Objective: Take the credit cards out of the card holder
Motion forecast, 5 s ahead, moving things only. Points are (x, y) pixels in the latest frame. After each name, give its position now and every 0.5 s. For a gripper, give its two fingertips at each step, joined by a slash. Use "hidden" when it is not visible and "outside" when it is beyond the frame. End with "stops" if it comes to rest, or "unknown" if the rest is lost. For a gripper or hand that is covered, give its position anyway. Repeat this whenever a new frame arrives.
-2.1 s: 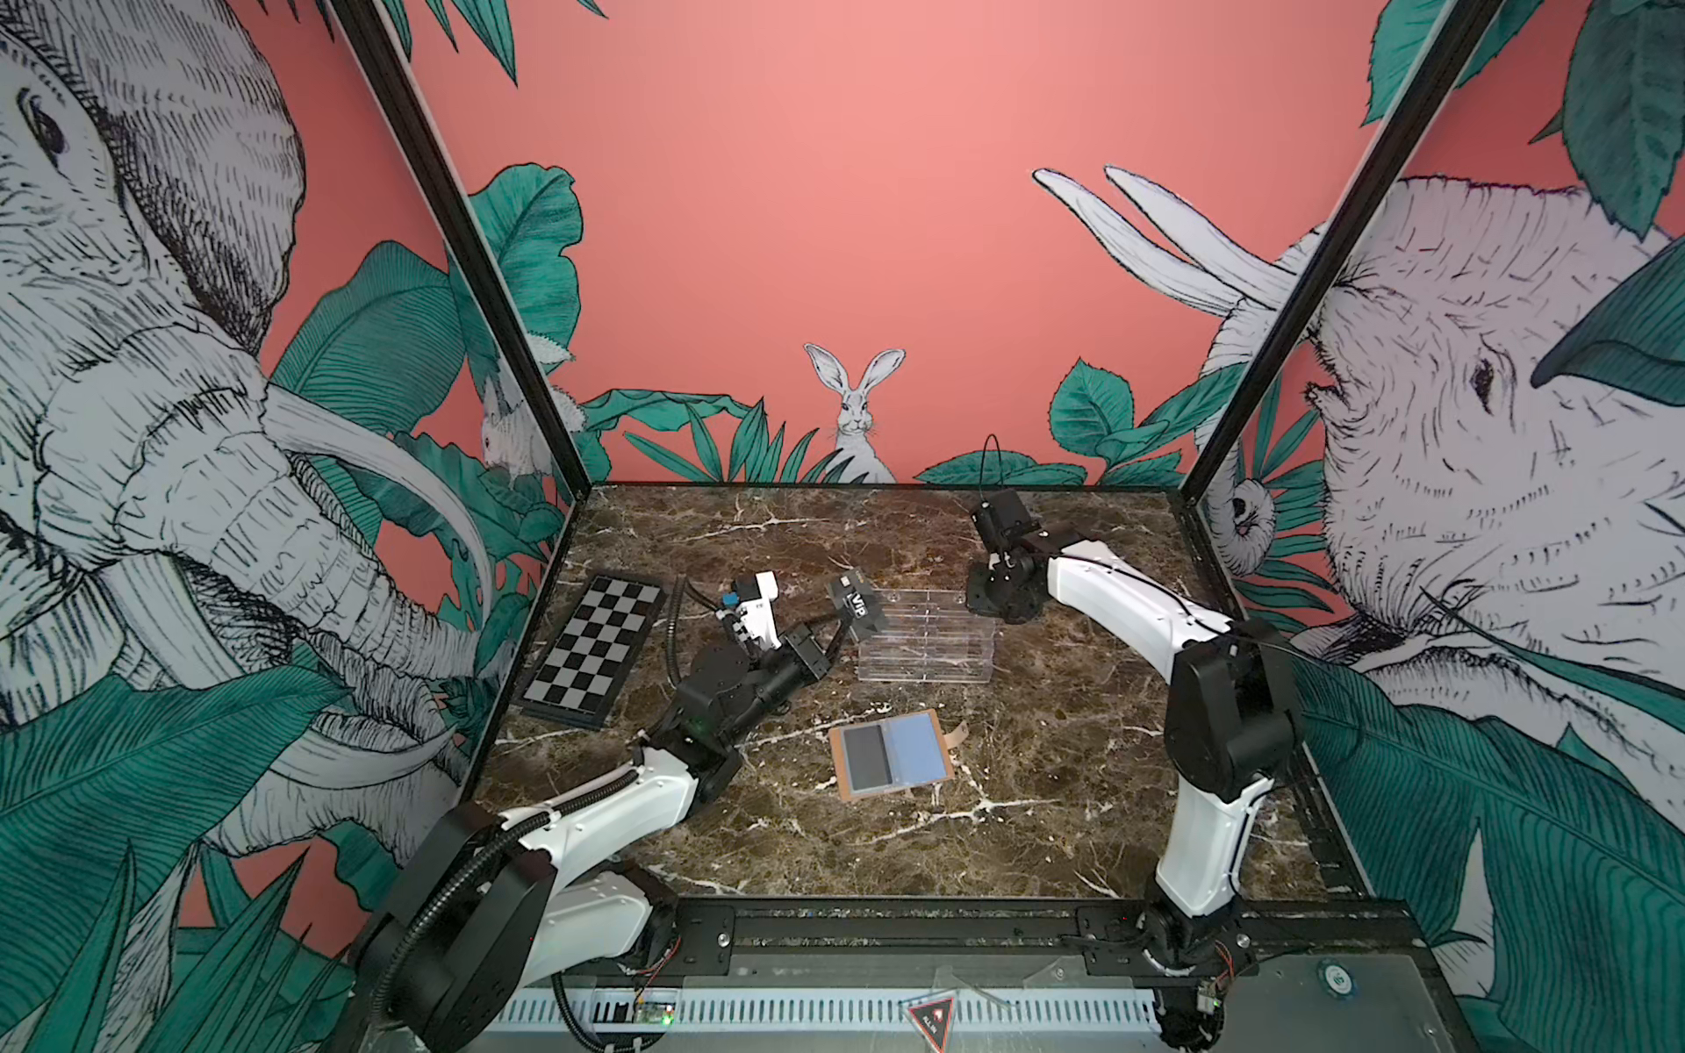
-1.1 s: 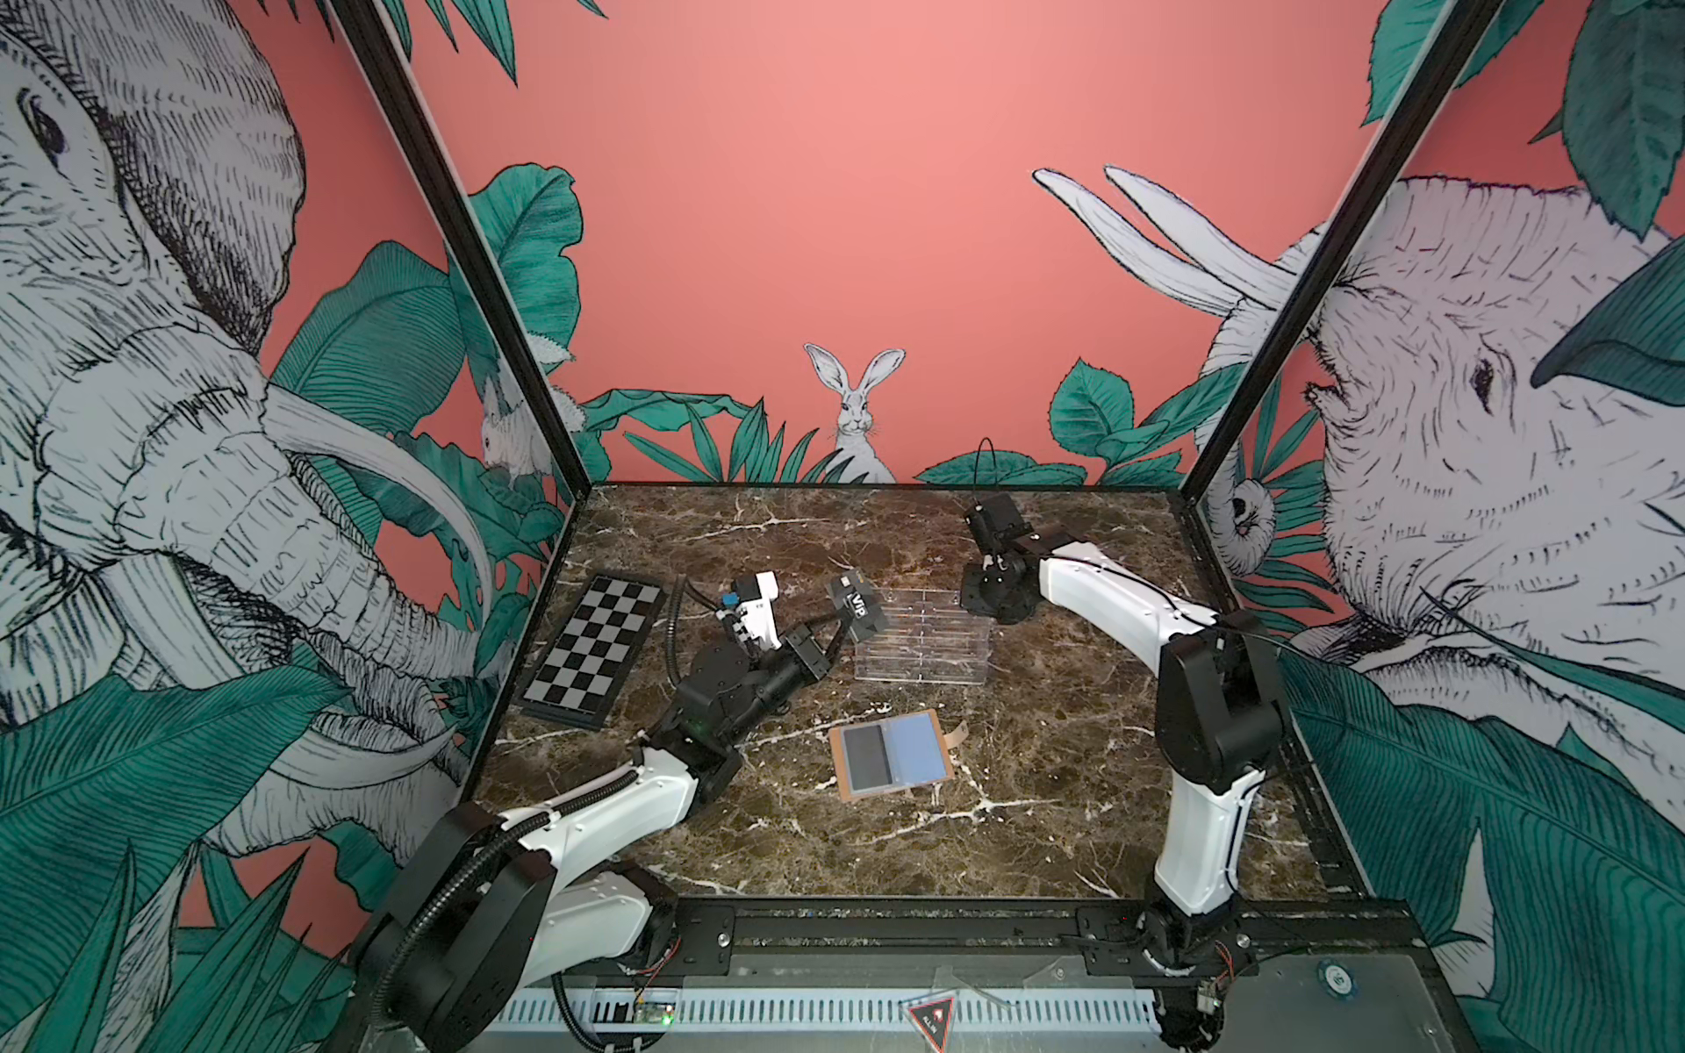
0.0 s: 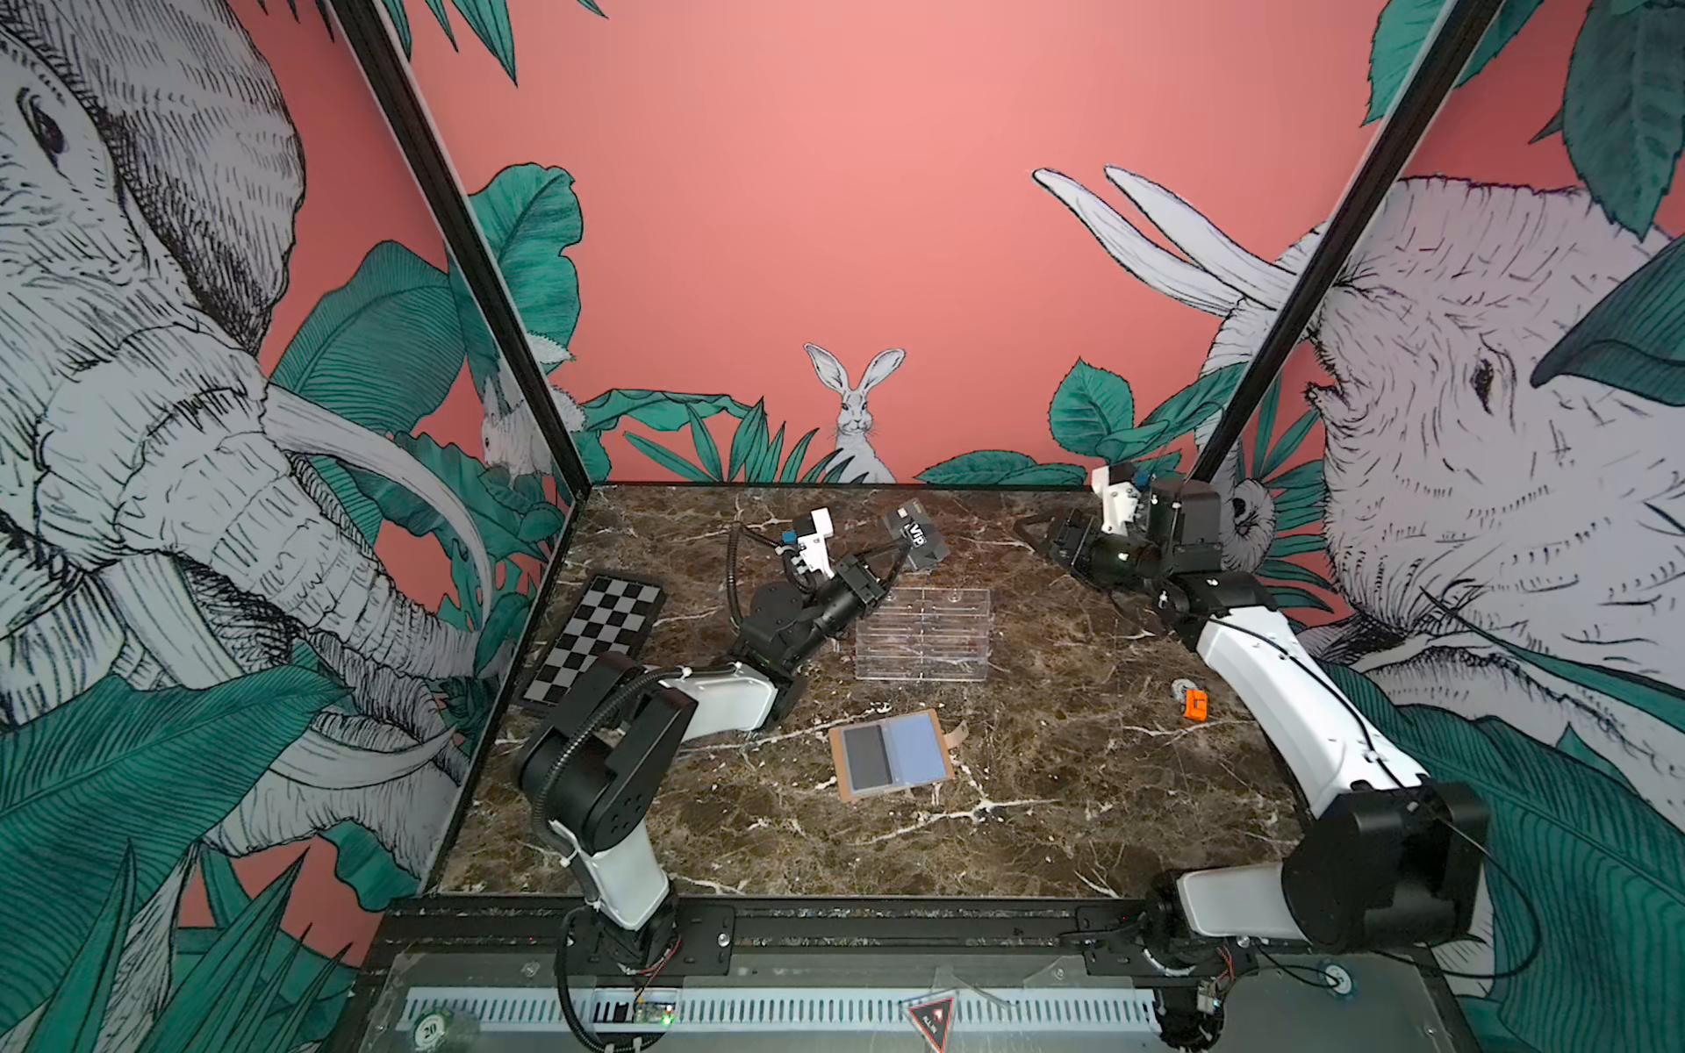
black credit card: (919, 534) (945, 540) (945, 540) (945, 540) (966, 552) (983, 571) (981, 585) (967, 588) stops
robot's left gripper: (910, 545)/(910, 544) (933, 548)/(933, 548) (935, 552)/(936, 552) (936, 552)/(936, 552) (898, 570)/(911, 548) (824, 577)/(873, 573) (817, 597)/(869, 593) stops
robot's right gripper: (1017, 525)/(1048, 547) (986, 518)/(1000, 532) (957, 533)/(965, 541) (957, 539)/(958, 539) (985, 539)/(987, 539) (984, 581)/(985, 578) (978, 584)/(978, 581) (965, 586)/(964, 583) (962, 587)/(962, 585) (959, 586)/(958, 581) (957, 566)/(958, 544)

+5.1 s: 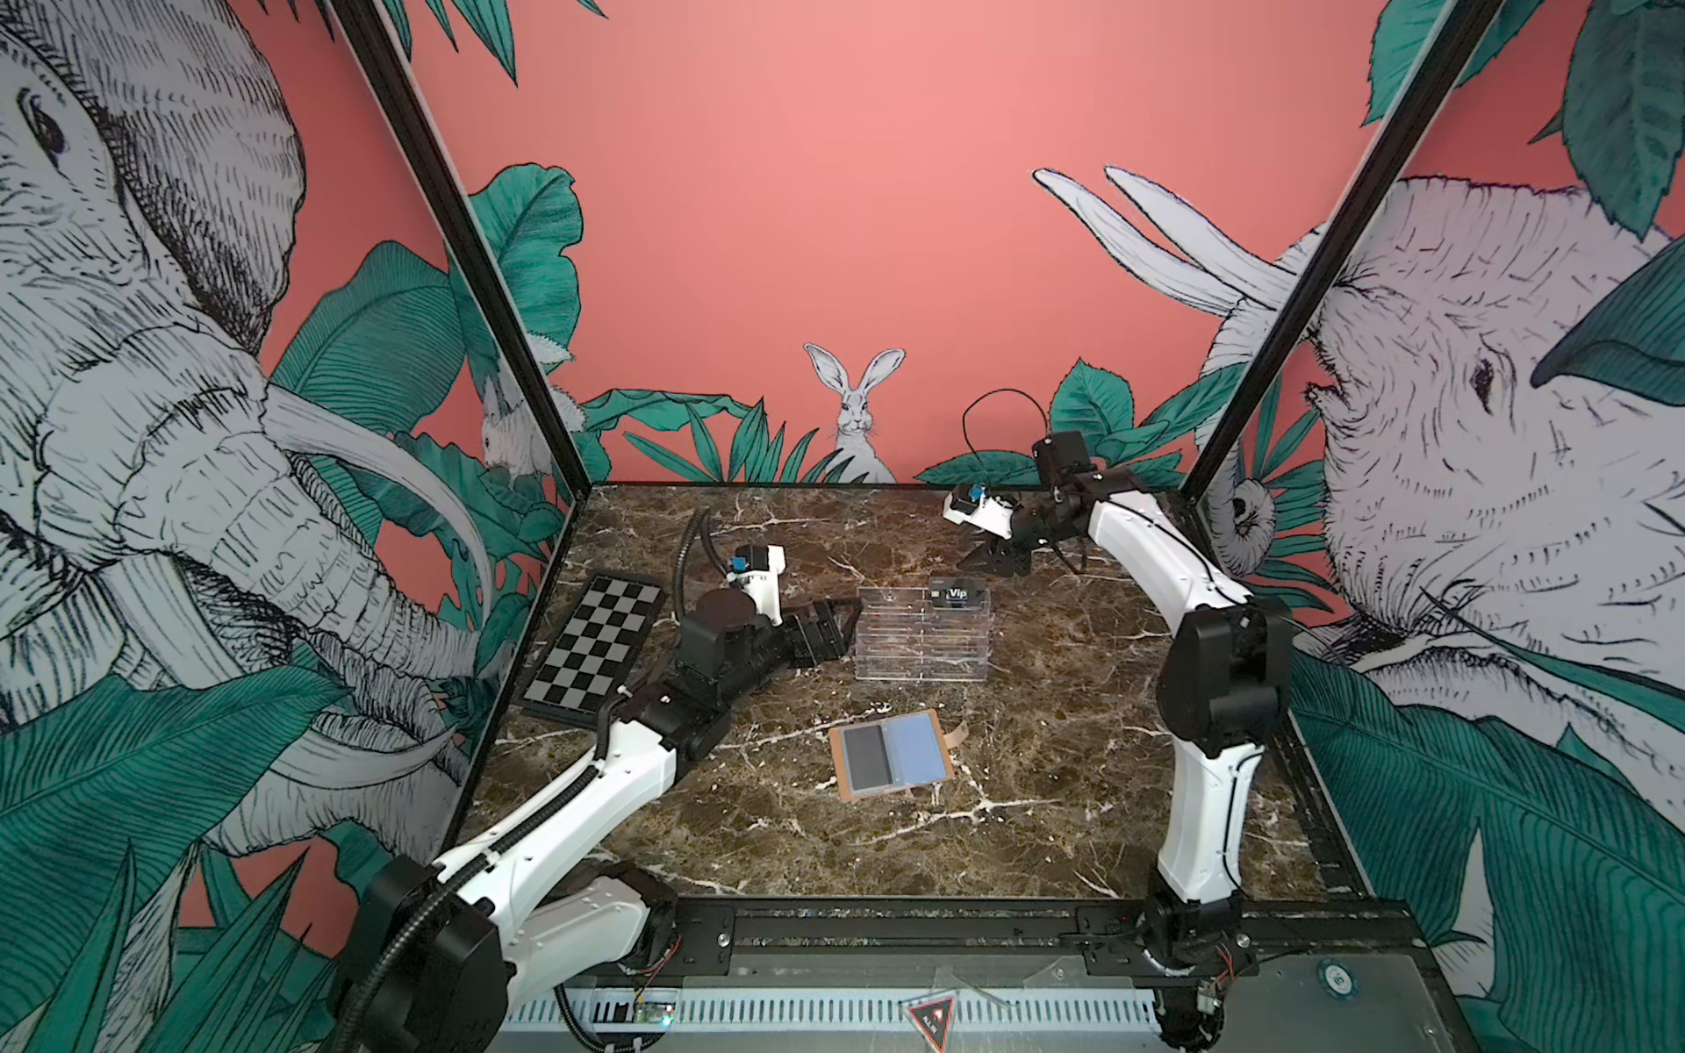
robot's left gripper: (809, 610)/(860, 604) (800, 698)/(841, 676) (830, 762)/(864, 735) (827, 772)/(854, 749) (825, 782)/(848, 761) (839, 781)/(858, 763) (846, 770)/(859, 758) (852, 762)/(856, 758) (858, 752)/(859, 751) stops
robot's right gripper: (957, 566)/(961, 539) (996, 535)/(1038, 507) (949, 658)/(975, 652) (911, 725)/(930, 723) (912, 740)/(927, 739) (912, 745)/(925, 745) (911, 747)/(923, 747) (911, 747)/(923, 747) (907, 749)/(925, 748) (914, 738)/(967, 735) (909, 747)/(965, 741)

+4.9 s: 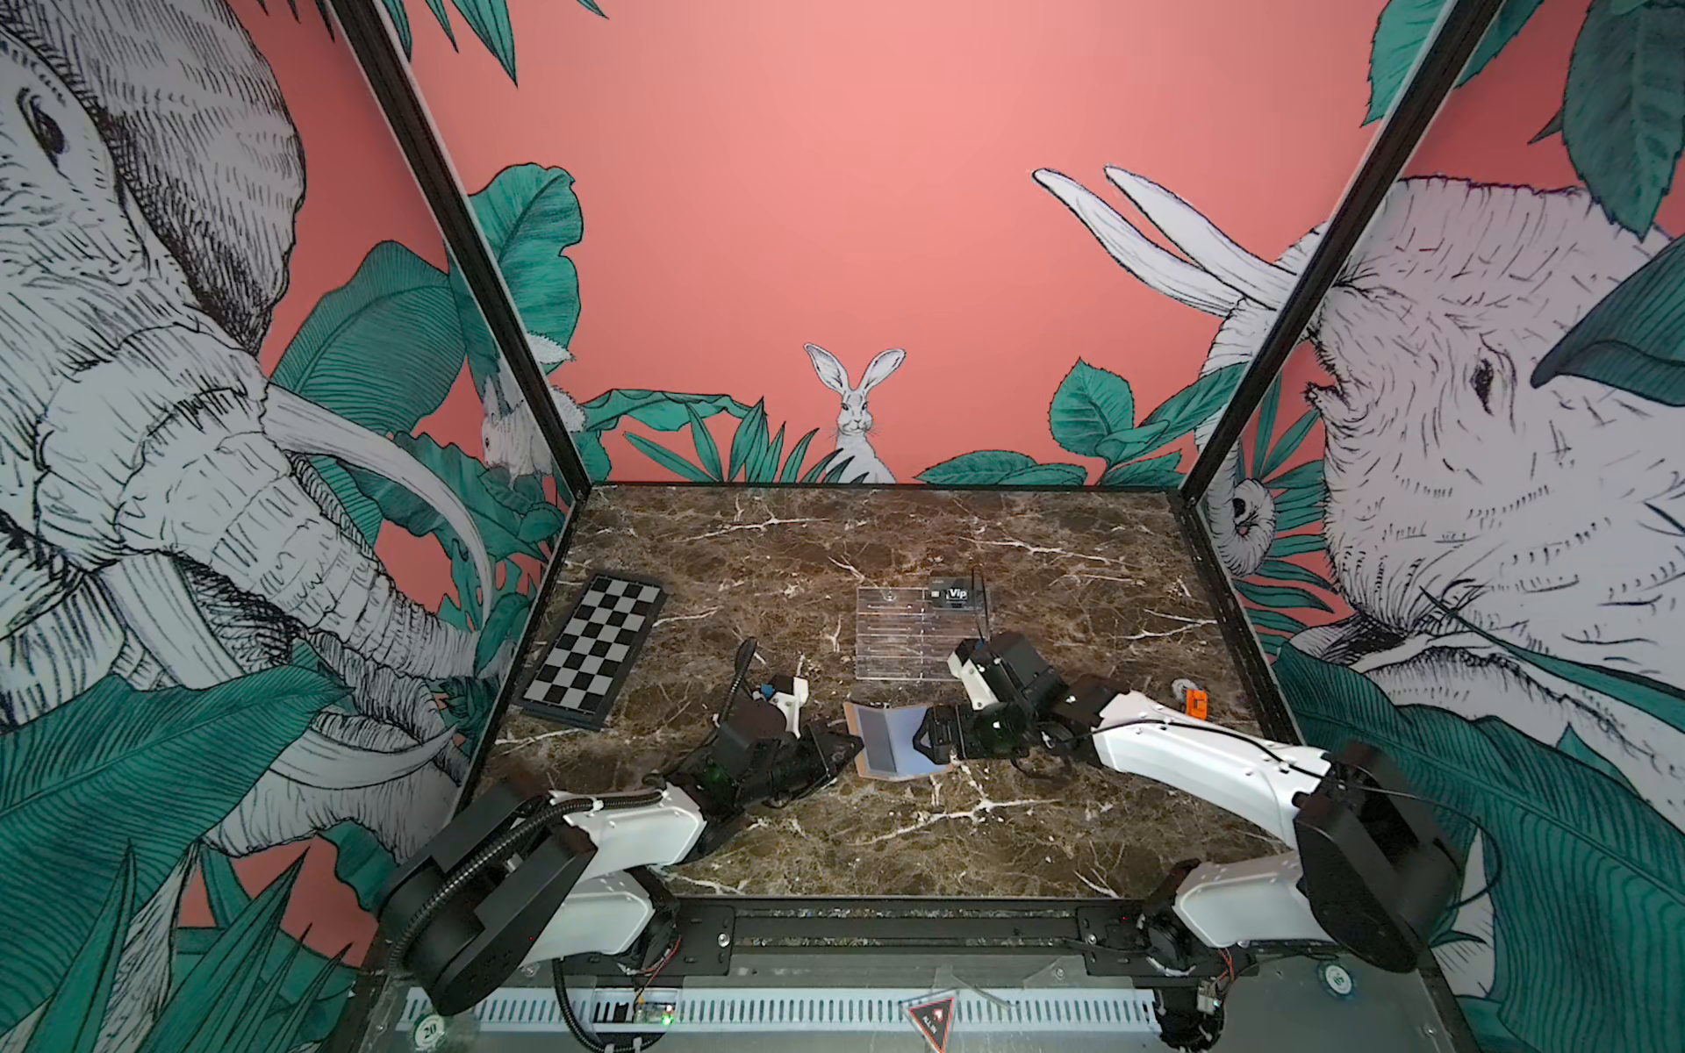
robot's right gripper: (915, 744)/(971, 740) (901, 772)/(959, 760) (897, 775)/(956, 763) (876, 764)/(934, 751) stops

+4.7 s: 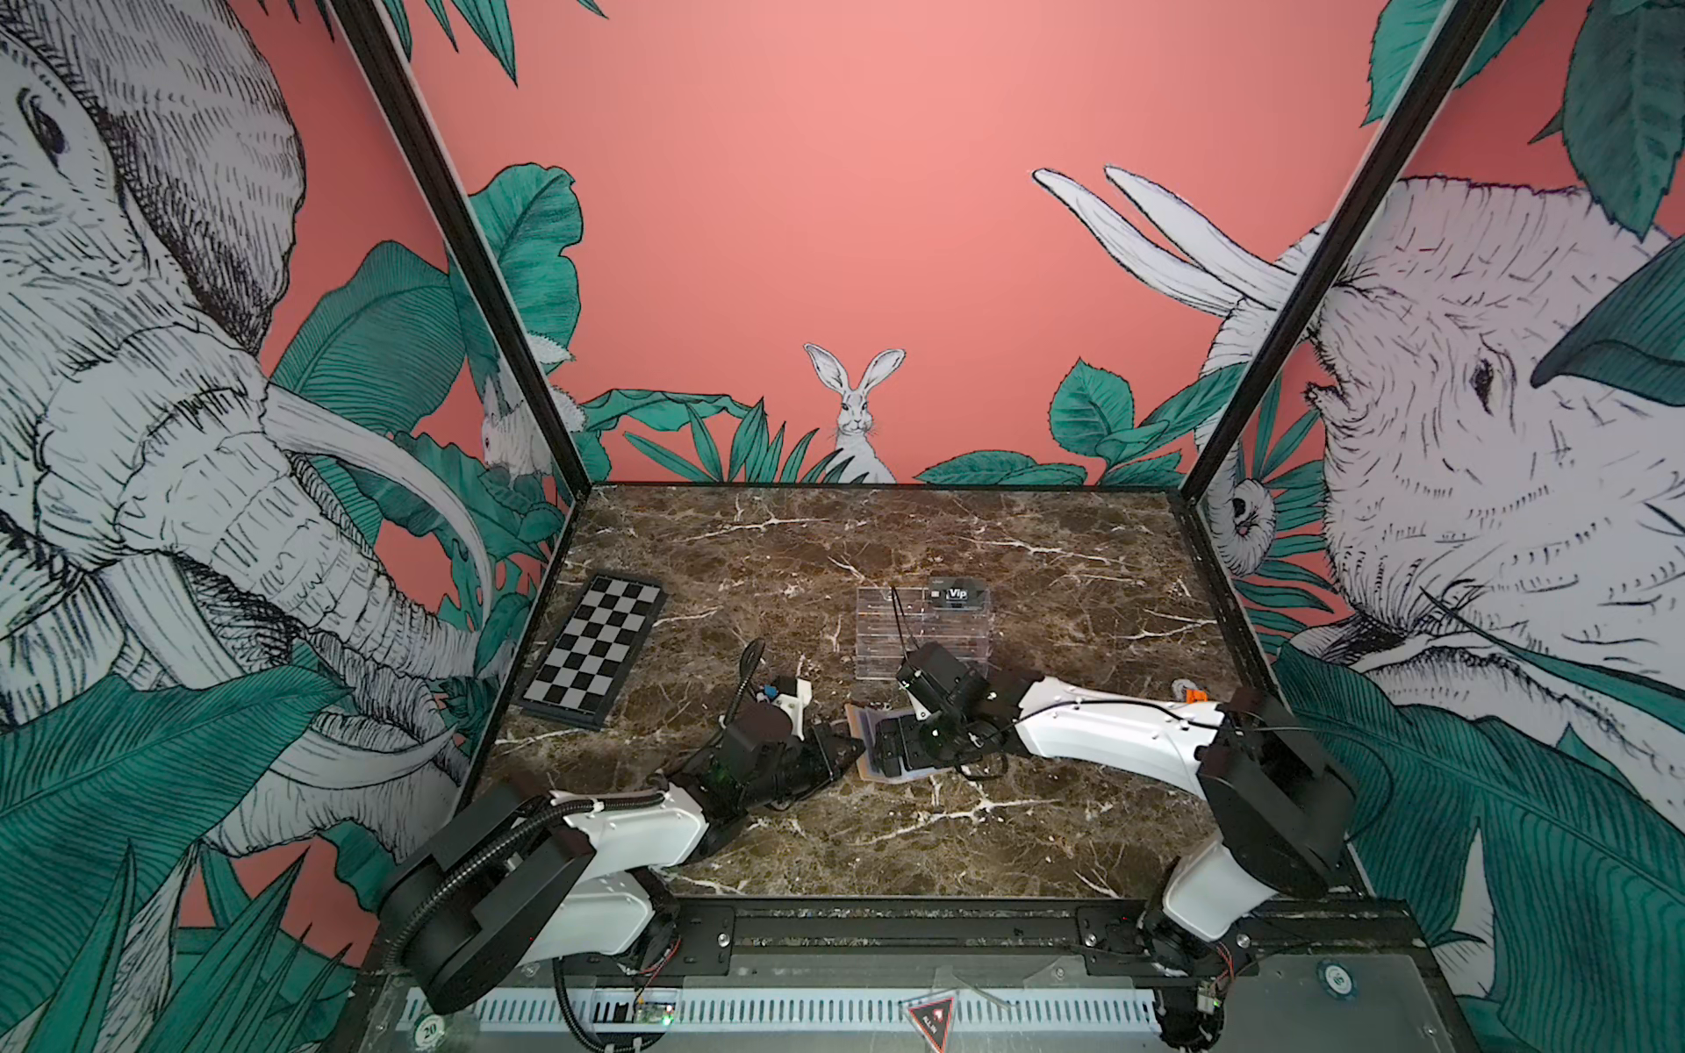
robot's left gripper: (863, 748)/(864, 748) (863, 748)/(864, 748) (864, 749)/(865, 749) (864, 748)/(865, 748) (838, 750)/(866, 739) (822, 709)/(866, 694) (857, 711)/(890, 698) (879, 723)/(899, 714) (886, 732)/(901, 723) (884, 744)/(896, 736) (882, 747)/(892, 740)
robot's right gripper: (877, 758)/(933, 749) (879, 752)/(936, 743) (892, 750)/(949, 742) (955, 733)/(1016, 735) (941, 721)/(996, 724) (949, 704)/(986, 705) (958, 700)/(964, 701) (942, 708)/(945, 708) (937, 718)/(939, 718) (931, 729)/(933, 729) (928, 739)/(931, 739)

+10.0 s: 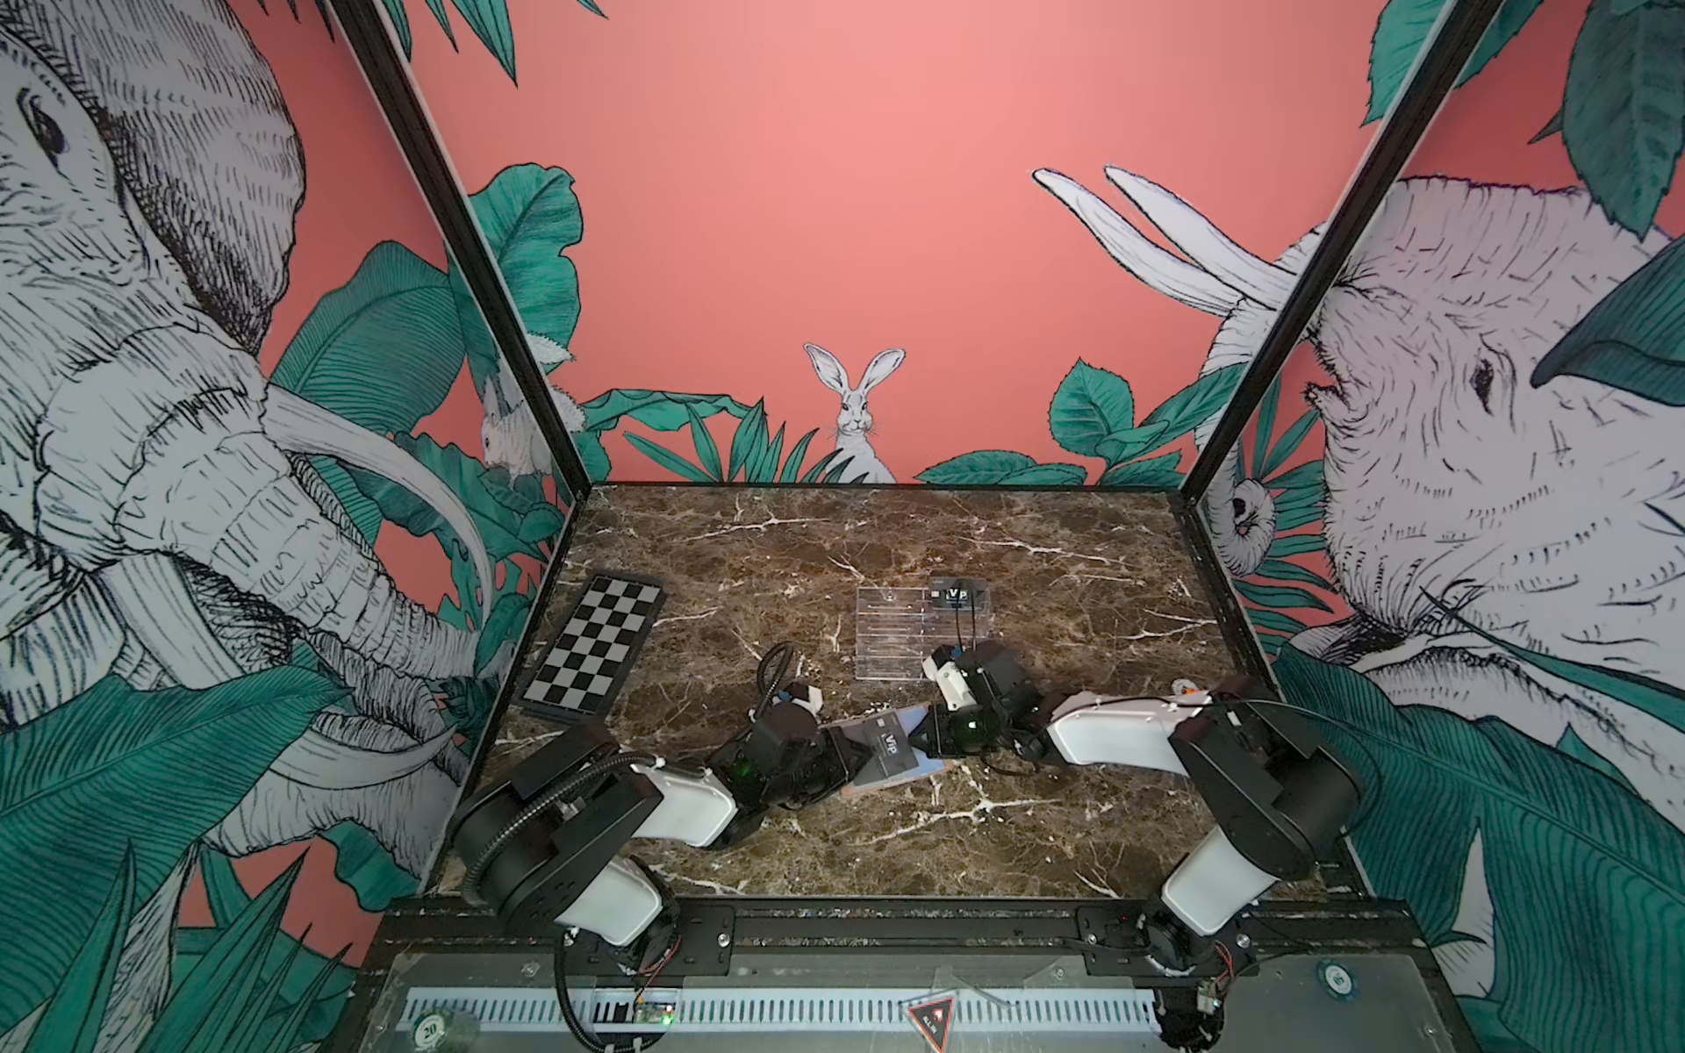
robot's right gripper: (909, 742)/(911, 742) (909, 742)/(911, 742) (907, 742)/(910, 742) (907, 742)/(909, 742) (907, 742)/(909, 742) (906, 742)/(909, 742) (905, 742)/(907, 742) (904, 742)/(907, 742) (904, 743)/(906, 743) (909, 745)/(911, 745) (911, 717)/(944, 717)

